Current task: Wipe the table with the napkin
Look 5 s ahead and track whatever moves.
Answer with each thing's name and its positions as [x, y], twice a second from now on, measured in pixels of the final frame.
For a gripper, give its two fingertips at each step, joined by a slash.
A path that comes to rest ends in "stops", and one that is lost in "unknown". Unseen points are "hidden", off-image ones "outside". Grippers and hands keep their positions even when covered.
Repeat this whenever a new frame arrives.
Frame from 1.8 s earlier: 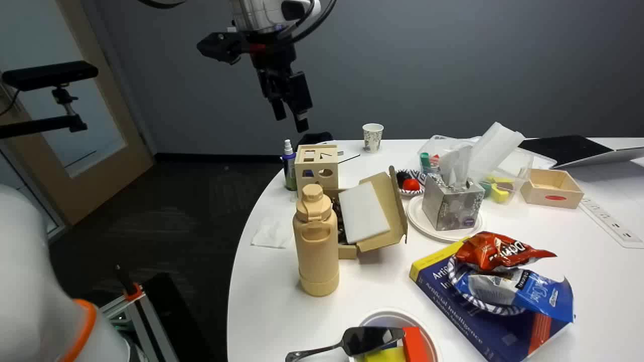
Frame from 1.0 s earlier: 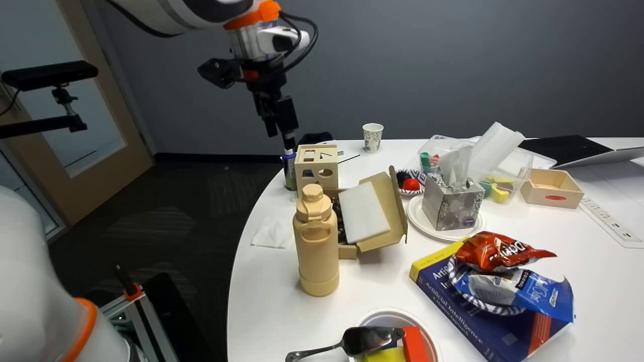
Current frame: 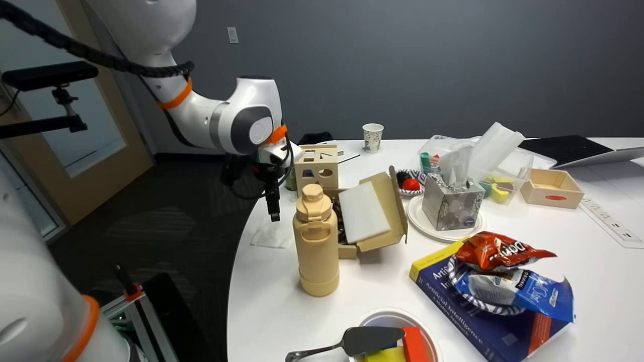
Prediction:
white paper napkin: [274, 233] [274, 233] [274, 234] [275, 232] [275, 226] [270, 220] [267, 226] [277, 226] [274, 220] [264, 226] [270, 232]
gripper: [277, 218]/[274, 199] [273, 237]/[273, 217] [273, 240]/[273, 223] [277, 232]/[277, 227] [273, 226]/[273, 225] [269, 221]/[269, 220] [265, 228]/[265, 227] [277, 226]/[277, 226] [273, 221]/[273, 220] [263, 225]/[263, 224] [266, 233]/[266, 232]

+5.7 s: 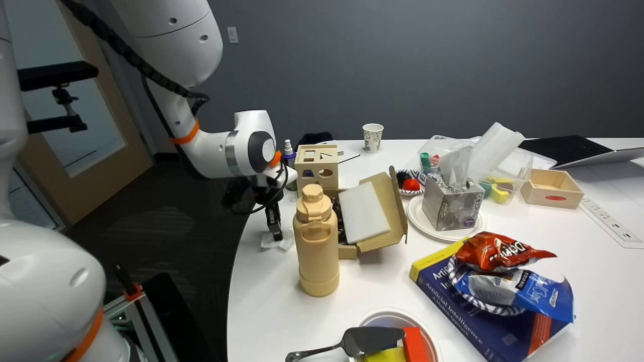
white paper napkin: [279, 241] [275, 233] [261, 237] [259, 248] [271, 253] [278, 249] [268, 256] [269, 259] [275, 258] [277, 259] [274, 264]
gripper: [279, 238]/[279, 237] [274, 231]/[274, 230] [259, 237]/[259, 236] [256, 247]/[256, 246] [272, 252]/[272, 252] [279, 245]/[279, 244] [266, 252]/[266, 251] [263, 264]/[264, 263] [275, 261]/[276, 260] [277, 255]/[277, 254] [269, 260]/[270, 259]

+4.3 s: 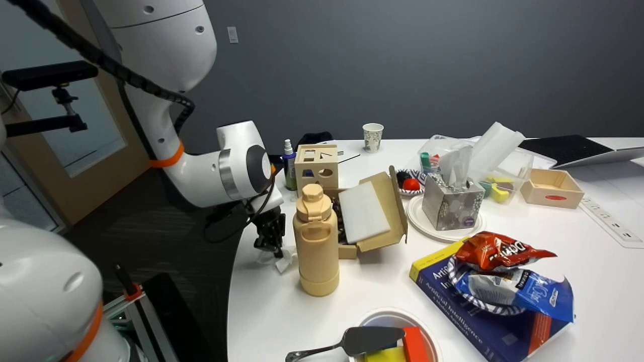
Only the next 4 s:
white paper napkin: [279, 257] [275, 262] [272, 266] [270, 272] [272, 269] [277, 257] [283, 245] [285, 235] [286, 225]
gripper: [279, 255]/[280, 254] [271, 260]/[272, 259] [267, 262]/[267, 261] [263, 269]/[264, 268] [273, 273]/[274, 272] [285, 257]/[285, 256] [285, 247]/[285, 246] [286, 229]/[286, 228] [288, 225]/[288, 217]

